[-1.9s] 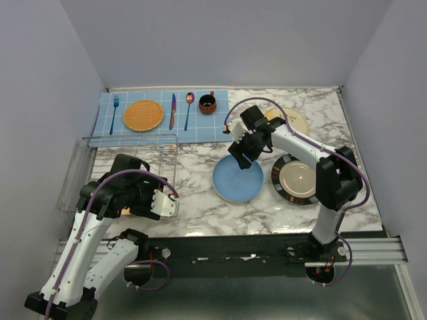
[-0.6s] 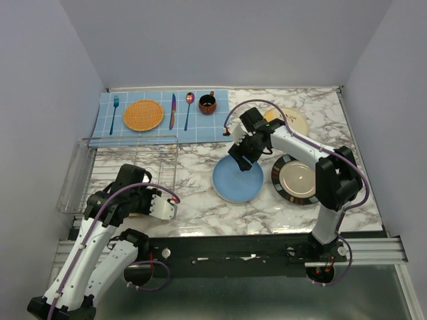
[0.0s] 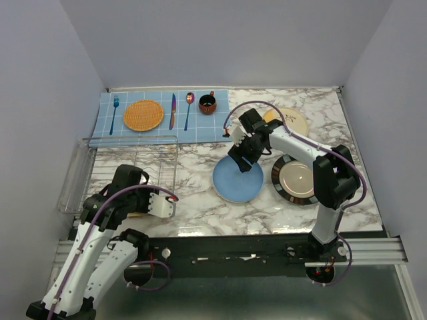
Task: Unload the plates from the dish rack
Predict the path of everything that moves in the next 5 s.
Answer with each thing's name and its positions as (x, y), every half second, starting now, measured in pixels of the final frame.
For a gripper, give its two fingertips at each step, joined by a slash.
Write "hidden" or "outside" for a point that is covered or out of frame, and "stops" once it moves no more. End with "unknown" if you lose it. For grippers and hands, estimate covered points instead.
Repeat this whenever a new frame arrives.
pink plate: hidden hidden (142, 151) (181, 149) (191, 148) (195, 147) (197, 151) (204, 152) (224, 155) (237, 165) (239, 171)
robot's left gripper: (142, 190)/(141, 195) (138, 173)/(139, 177) (140, 127)/(141, 130) (181, 129)/(183, 132) (195, 126)/(196, 130) (196, 126)/(197, 129) (195, 128)/(196, 131) (186, 111)/(192, 131) (178, 118)/(184, 138) (177, 123)/(183, 143) (178, 126)/(182, 146)
robot's right gripper: (241, 171)/(249, 160) (241, 171)/(249, 159) (243, 160)/(252, 148) (240, 134)/(254, 119) (224, 139)/(235, 122) (212, 142)/(216, 134) (215, 138)/(215, 138) (220, 142)/(220, 142) (251, 142)/(251, 142) (255, 159)/(255, 159) (256, 166)/(256, 166)

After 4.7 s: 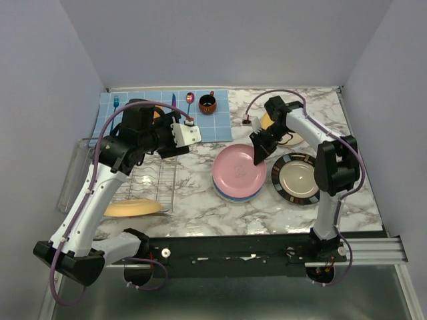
pink plate: (240, 171) (239, 172) (239, 173) (238, 174) (239, 175) (240, 175) (238, 178) stops
robot's left gripper: (177, 124)/(182, 144) (178, 126)/(182, 146) (178, 131)/(182, 151) (177, 135)/(181, 154) (177, 134)/(181, 154) (177, 134)/(181, 154) (175, 136)/(179, 156) (173, 138)/(177, 158) (165, 142)/(167, 161) (143, 159)/(143, 179) (142, 176)/(142, 196)
robot's right gripper: (256, 163)/(256, 163) (255, 166)/(255, 166) (254, 165)/(255, 165) (253, 166)/(256, 164) (252, 166)/(256, 163) (252, 167)/(257, 163) (250, 168)/(256, 163) (248, 168)/(256, 159) (256, 160)/(266, 149) (262, 165)/(273, 154) (262, 166)/(272, 155)

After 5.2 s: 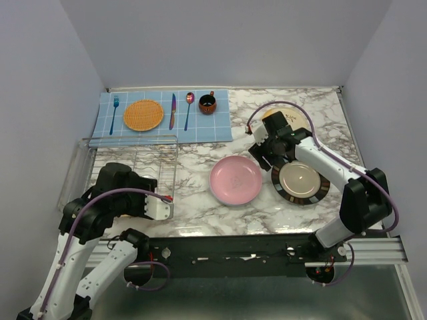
robot's left gripper: (146, 180)/(145, 199) (144, 180)/(144, 198) (128, 167)/(138, 181) (112, 132)/(125, 141) (116, 122)/(130, 131) (117, 121)/(132, 130) (118, 121)/(132, 130) (119, 121)/(133, 130) (119, 122)/(134, 131) (119, 122)/(134, 132) (111, 104)/(127, 114)
robot's right gripper: (262, 167)/(272, 156) (246, 164)/(254, 151) (203, 186)/(206, 168) (182, 210)/(183, 191) (146, 210)/(148, 192) (145, 219)/(147, 201) (147, 222)/(147, 204) (146, 216)/(146, 201) (146, 206)/(146, 199) (147, 201)/(147, 194) (150, 197)/(151, 191)

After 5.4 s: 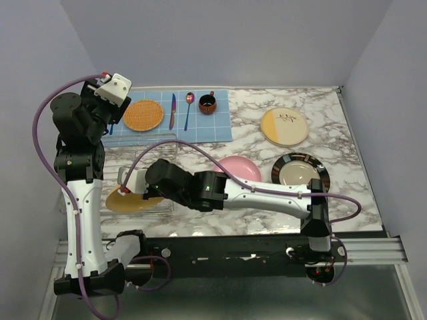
yellow plate: (136, 198) (139, 184) (198, 144) (234, 156) (241, 168) (238, 169) (237, 170) (236, 173) (234, 177) (235, 177) (240, 177)
robot's left gripper: (99, 85)/(118, 95) (95, 85)/(115, 94) (102, 88)/(120, 97) (122, 112)/(135, 124) (130, 127)/(141, 139) (133, 133)/(144, 145) (134, 133)/(146, 145) stops
robot's right gripper: (151, 175)/(151, 175) (153, 162)/(153, 162) (222, 117)/(222, 117) (255, 141)/(255, 141) (256, 156)/(256, 156) (253, 157)/(253, 157) (252, 160)/(252, 160) (251, 163)/(251, 163) (249, 166)/(249, 166) (249, 167)/(250, 166) (250, 168)/(256, 162)

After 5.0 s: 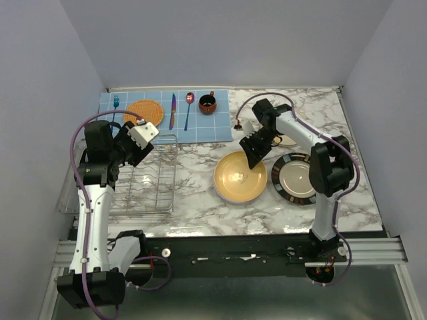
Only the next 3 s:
robot's left gripper: (136, 136)/(147, 148) (136, 136)/(147, 148) (136, 136)/(147, 149) (131, 136)/(150, 151) (118, 128)/(142, 134) (124, 113)/(149, 118) (126, 116)/(151, 121)
robot's right gripper: (250, 168)/(256, 162) (252, 169)/(258, 162) (254, 167)/(260, 159) (260, 146)/(276, 130) (292, 124)/(317, 114) (324, 117)/(352, 117) (323, 124)/(352, 125)

